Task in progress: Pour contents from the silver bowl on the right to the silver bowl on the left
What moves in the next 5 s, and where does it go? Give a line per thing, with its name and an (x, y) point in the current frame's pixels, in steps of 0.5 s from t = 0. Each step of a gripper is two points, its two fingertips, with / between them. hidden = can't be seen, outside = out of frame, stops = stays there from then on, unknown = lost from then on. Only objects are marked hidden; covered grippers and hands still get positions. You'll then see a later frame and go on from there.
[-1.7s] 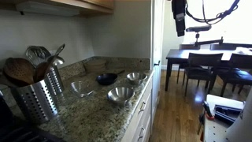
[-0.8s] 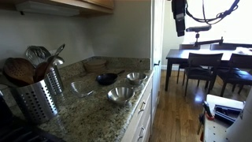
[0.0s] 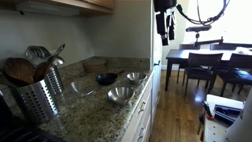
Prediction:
gripper: (170, 40)/(165, 45) (166, 51)/(155, 58) (162, 60)/(150, 67) (159, 63)/(147, 69) (159, 65)/(147, 71) (158, 67)/(146, 72) (155, 69)/(143, 73) (153, 72)/(141, 76) (149, 74)/(138, 78) (147, 76)/(140, 79) (142, 75)/(139, 76)

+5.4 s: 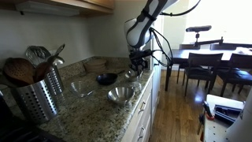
silver bowl: (133, 76) (132, 76) (131, 76) (131, 76) (130, 77) (129, 77) (128, 74) (128, 73) (130, 74) stops
gripper: (141, 74)/(139, 74) (140, 73)/(139, 73) (140, 73)/(139, 73) (138, 72)/(137, 72) (137, 72)/(136, 73) (135, 73)/(135, 73) (134, 69)/(133, 69) (133, 69)/(133, 70) (135, 69)/(135, 70) (136, 68)/(136, 69) (134, 68)/(133, 69)

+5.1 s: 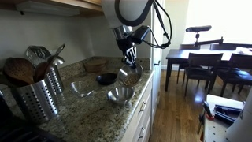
silver bowl: (130, 75) (129, 73) (126, 76) (123, 77) (122, 76) (125, 74) (126, 74) (128, 73) (127, 74) (125, 74) (124, 73)
small tan food pieces: (131, 80) (130, 78) (127, 81) (125, 83) (123, 81) (125, 81) (127, 81) (128, 80) (128, 82) (125, 85) (123, 91)
gripper: (133, 67)/(133, 68) (131, 64)/(131, 65) (127, 67)/(127, 68) (123, 68)/(123, 69) (122, 65)/(122, 66) (124, 64)/(124, 66) (126, 63)/(126, 64) (126, 63)/(126, 64) (125, 64)/(126, 66) (122, 63)/(123, 65) (121, 62)/(121, 64)

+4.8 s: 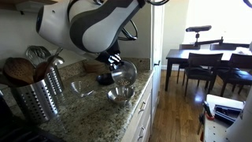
silver bowl: (124, 73) (123, 73) (123, 74) (123, 74) (122, 73) (122, 73) (122, 73) (122, 73) (121, 72) (121, 71) (120, 70)
small tan food pieces: (123, 88) (122, 96) (122, 97) stops
gripper: (121, 63)/(122, 64) (121, 62)/(121, 64) (120, 63)/(121, 64) (119, 63)/(119, 64) (118, 63)/(119, 64) (117, 63)/(118, 64) (118, 63)/(118, 64) (118, 63)/(118, 64) (116, 62)/(117, 63) (115, 61)/(115, 62) (113, 59)/(114, 61)

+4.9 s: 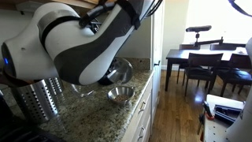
silver bowl: (120, 71) (121, 69) (121, 65) (126, 61) (132, 58) (137, 58) (139, 62) (137, 66) (132, 71) (130, 76) (130, 79)
gripper: (113, 60)/(114, 61) (114, 58)/(115, 60) (117, 55)/(118, 56) (125, 50)/(125, 51) (136, 47)/(136, 48) (142, 50)/(142, 51) (145, 57)/(144, 57) (144, 63)/(143, 64) (139, 68)/(138, 69) (138, 73)/(137, 73) (139, 74)/(135, 75)

